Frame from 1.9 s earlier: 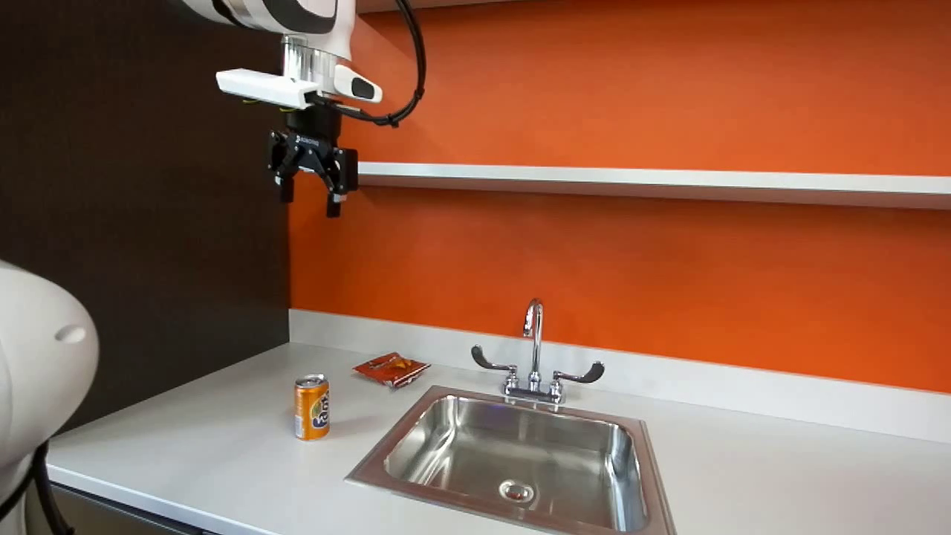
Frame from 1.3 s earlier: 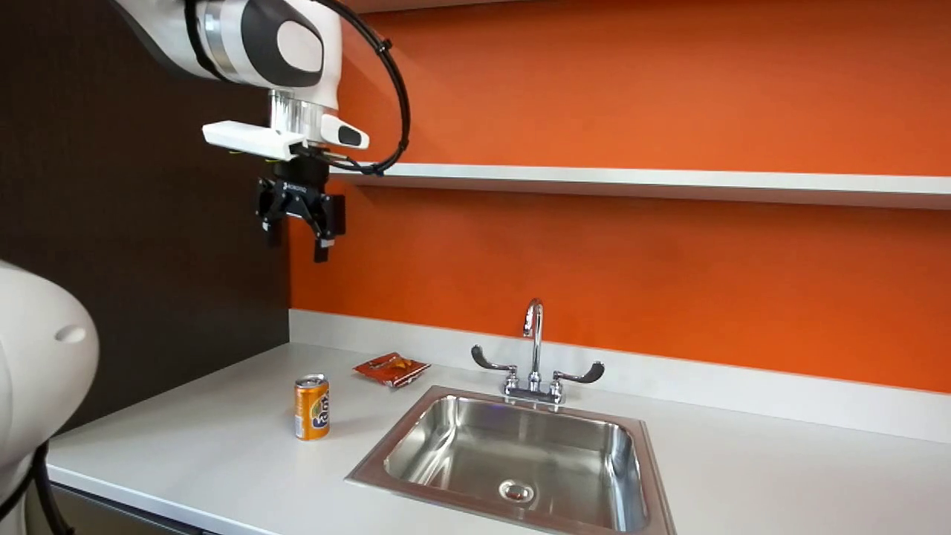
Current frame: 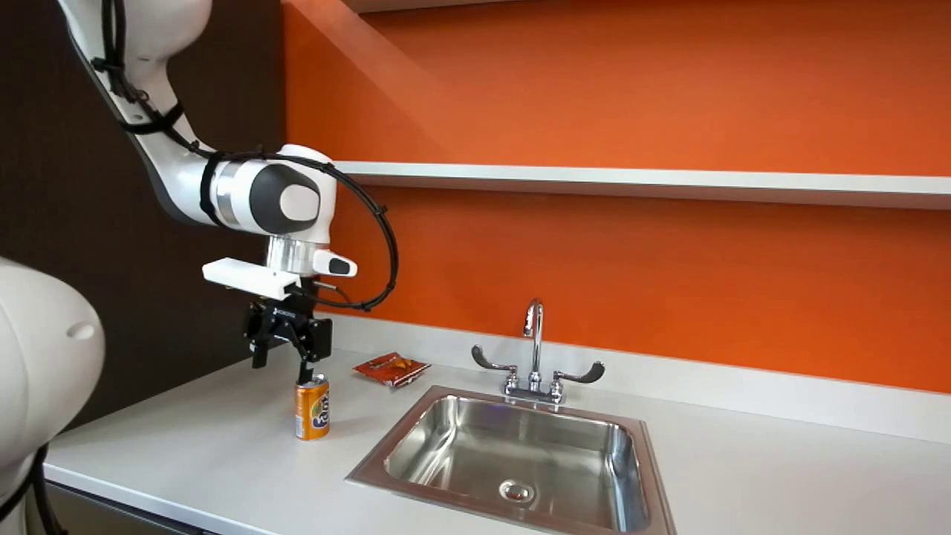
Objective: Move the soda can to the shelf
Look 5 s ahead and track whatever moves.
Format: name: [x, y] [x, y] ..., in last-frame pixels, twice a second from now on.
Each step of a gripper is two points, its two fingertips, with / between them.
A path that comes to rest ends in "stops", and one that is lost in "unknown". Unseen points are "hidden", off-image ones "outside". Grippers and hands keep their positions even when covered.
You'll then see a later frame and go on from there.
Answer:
orange soda can: [312, 407] [312, 407] [312, 407] [312, 407] [312, 407] [312, 407] [312, 407] [315, 394] [321, 364] [327, 331] [324, 243]
gripper: [306, 382]/[261, 369] [300, 409]/[254, 396] [302, 418]/[257, 405] [316, 406]/[272, 394] [327, 396]/[285, 384] [330, 395]/[290, 383] [331, 402]/[291, 390] [326, 405]/[299, 397] [331, 398]/[305, 390] [341, 331]/[315, 325] [332, 234]/[306, 229]

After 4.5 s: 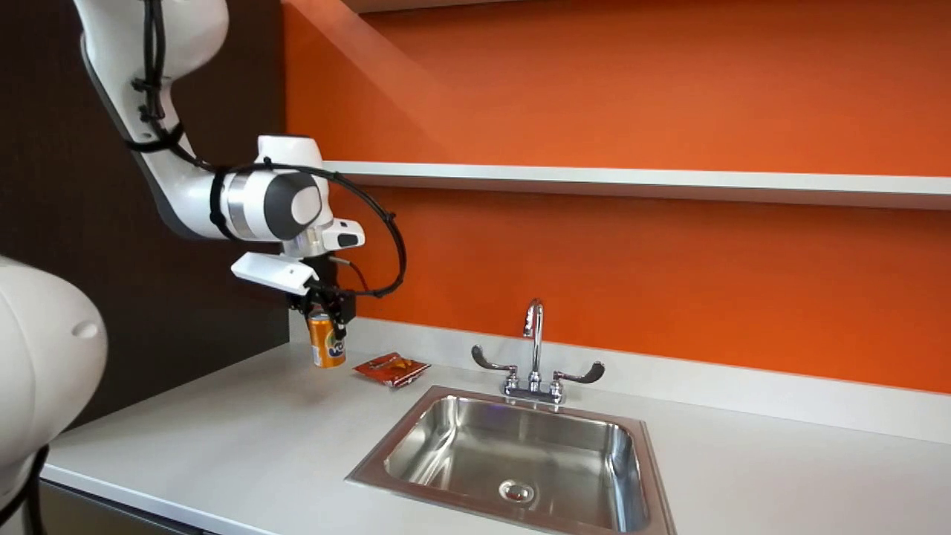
orange soda can: [327, 337] [324, 249] [321, 160] [333, 130] [346, 106] [368, 120] [382, 132] [387, 138] [399, 143] [407, 146] [407, 146]
gripper: [341, 337]/[315, 330] [333, 240]/[306, 236] [336, 155]/[309, 151] [346, 108]/[319, 105] [363, 101]/[339, 99] [387, 117]/[366, 116] [396, 129]/[376, 128] [401, 137]/[381, 137] [407, 136]/[383, 135] [409, 128]/[381, 127] [399, 112]/[370, 112]

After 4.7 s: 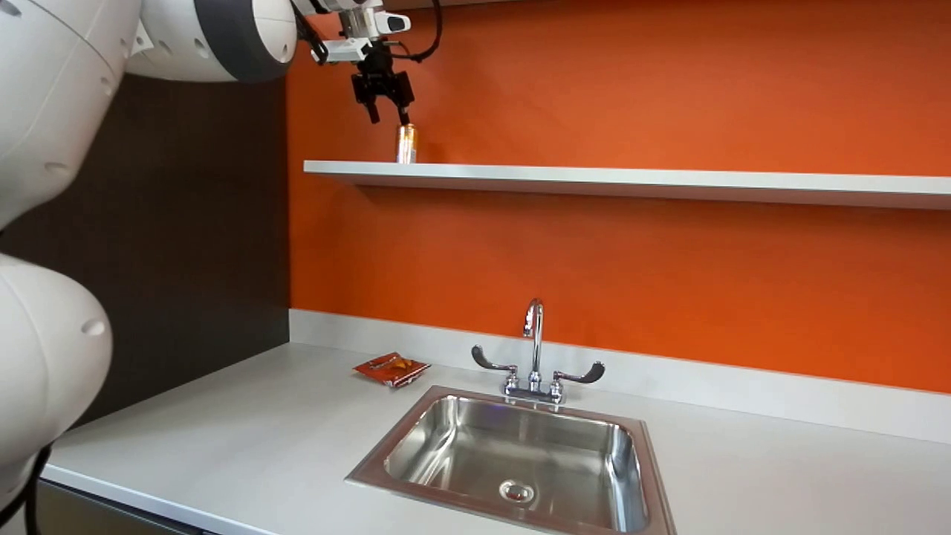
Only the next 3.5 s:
gripper: [406, 124]/[377, 123] [396, 105]/[366, 105] [379, 89]/[347, 88] [360, 89]/[326, 84] [360, 143]/[322, 140] [363, 204]/[319, 200] [361, 241]/[313, 237] [353, 266]/[304, 260]

